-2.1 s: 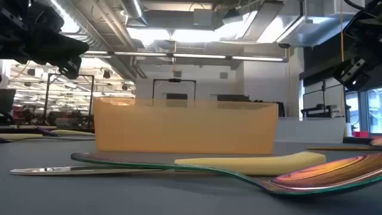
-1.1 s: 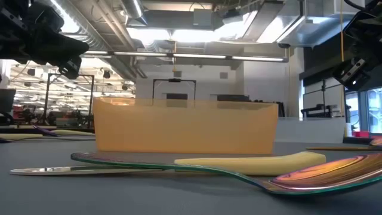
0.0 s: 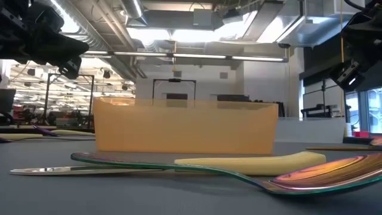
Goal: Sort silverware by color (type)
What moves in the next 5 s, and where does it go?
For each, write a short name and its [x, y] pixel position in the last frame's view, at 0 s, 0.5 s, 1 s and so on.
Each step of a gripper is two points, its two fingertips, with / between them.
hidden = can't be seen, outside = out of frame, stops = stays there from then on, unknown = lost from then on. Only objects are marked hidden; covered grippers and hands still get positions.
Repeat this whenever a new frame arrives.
iridescent metal spoon: [357, 146] [357, 146] [357, 146] [357, 146] [357, 146] [357, 146] [357, 146] [357, 146] [360, 142] [352, 143] [349, 145]
robot's left gripper: [87, 47]/[87, 47] [87, 47]/[87, 47] [91, 42]/[91, 42] [96, 24]/[96, 24] [105, 40]/[105, 40] [108, 56]/[108, 56] [108, 56]/[108, 56] [108, 54]/[108, 54] stops
robot's right gripper: [351, 32]/[347, 36] [317, 40]/[315, 43] [300, 75]/[300, 77] [308, 106]/[307, 106] [347, 129]/[344, 128] outside/[376, 134] outside/[373, 132] outside/[380, 160] outside [341, 144]/[340, 144] [336, 144]/[327, 144]

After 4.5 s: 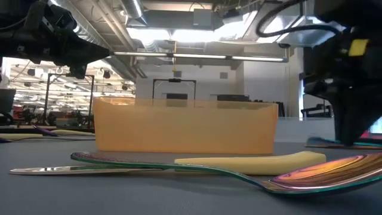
iridescent metal spoon: [352, 143] [349, 145] [346, 148] [340, 138] [314, 94] [283, 80] hidden hidden hidden hidden hidden
robot's left gripper: [109, 52]/[109, 52] [109, 52]/[109, 52] [109, 53]/[109, 53] [110, 52]/[110, 52] [111, 45]/[111, 45] [111, 39]/[111, 39] [111, 38]/[111, 38] [110, 37]/[110, 37] [109, 35]/[109, 35] [110, 36]/[110, 36] [108, 31]/[108, 31]
robot's right gripper: [341, 144]/[340, 144] [336, 144]/[327, 144] [377, 152]/[362, 149] [362, 148]/[360, 147] [315, 94]/[314, 94] [282, 85]/[282, 85] [286, 105]/[286, 105] [289, 109]/[290, 108] [249, 71]/[251, 74] [232, 38]/[226, 48] [218, 90]/[202, 97]

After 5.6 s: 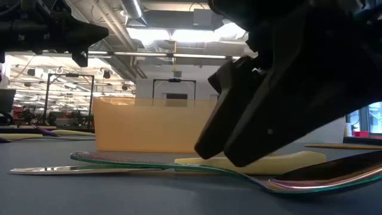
iridescent metal spoon: [244, 176] [236, 173] [227, 169] [217, 169] [188, 170] [237, 118] [272, 71] [274, 78] [276, 91] hidden hidden
robot's left gripper: [108, 32]/[108, 32] [108, 32]/[108, 32] [108, 32]/[108, 32] [108, 31]/[108, 31] [108, 30]/[108, 30] [108, 31]/[108, 31] [108, 31]/[108, 31] [108, 32]/[108, 32] [109, 35]/[109, 35] [110, 36]/[110, 36] [112, 40]/[112, 39]
robot's right gripper: [228, 156]/[203, 153] [234, 177]/[217, 170] [225, 195]/[219, 190] [230, 202]/[219, 193] [222, 188]/[221, 188] [244, 117]/[244, 117] [274, 63]/[274, 63] [276, 83]/[276, 83] [283, 99]/[283, 99] [291, 112]/[293, 111] [264, 85]/[267, 85]

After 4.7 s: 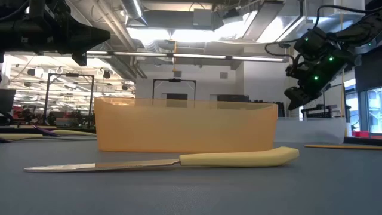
iridescent metal spoon: [37, 139] [37, 139] [37, 139] [37, 139] [37, 139] [37, 139] [53, 116] [85, 74] [119, 41] [136, 26] [140, 35]
robot's left gripper: [110, 34]/[110, 34] [115, 47]/[115, 43] [94, 99]/[95, 95] [62, 122]/[62, 119] [38, 134]/[39, 135] [33, 143]/[33, 144] [35, 135]/[35, 135] [95, 71]/[94, 71] [143, 8]/[143, 8] [142, 17]/[141, 16] [146, 25]/[146, 24]
robot's right gripper: [288, 108]/[293, 106] [251, 64]/[254, 65] [243, 39]/[242, 42] [241, 45]/[240, 48] [240, 38]/[239, 43] [239, 37]/[240, 42] [238, 35]/[238, 41] [220, 32]/[216, 45] [204, 2]/[202, 20] [193, 4]/[192, 19] [156, 8]/[160, 22]

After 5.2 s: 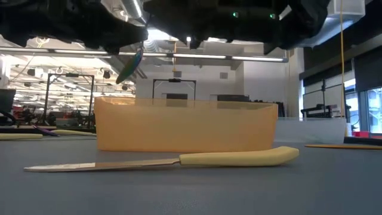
iridescent metal spoon: [142, 39] [142, 39] [158, 38] [223, 47] [264, 78] [287, 109] hidden hidden hidden hidden hidden
robot's left gripper: [149, 34]/[148, 33] [148, 31]/[147, 30] [142, 32]/[140, 28] [127, 53]/[126, 50] [128, 53]/[126, 51] [129, 54]/[129, 52] [130, 60]/[130, 57] [115, 92]/[118, 92] [90, 114]/[92, 115] [81, 131]/[83, 133] [79, 137]/[79, 138]
robot's right gripper: [145, 8]/[149, 21] [146, 14]/[146, 15] [157, 15]/[158, 16] [225, 36]/[225, 36] [265, 79]/[265, 79] [291, 107]/[292, 107] [265, 102]/[271, 101] [218, 44]/[220, 51] [214, 26]/[214, 34] [214, 27]/[215, 35] [215, 30]/[215, 38]

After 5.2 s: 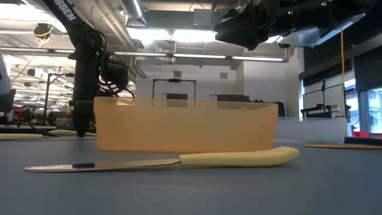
iridescent metal spoon: [68, 134] [115, 91] [158, 43] [172, 56] [173, 55] [175, 53] [177, 51] [220, 56] [259, 65] [281, 92] [294, 109]
robot's left gripper: [80, 137]/[80, 137] [125, 89]/[125, 89] [163, 33]/[163, 33] [175, 50]/[175, 49] [180, 41]/[180, 41] [180, 43]/[180, 42] [180, 43]/[180, 41] [154, 54]/[153, 49] [149, 60]/[148, 55] stops
robot's right gripper: [215, 31]/[215, 38] [216, 35]/[216, 42] [213, 38]/[212, 46] [199, 25]/[196, 35] [176, 29]/[176, 39] [172, 28]/[172, 33] [172, 31]/[172, 32] [190, 28]/[190, 28] [260, 61]/[260, 61] [285, 98]/[285, 97] [283, 101]/[288, 98]

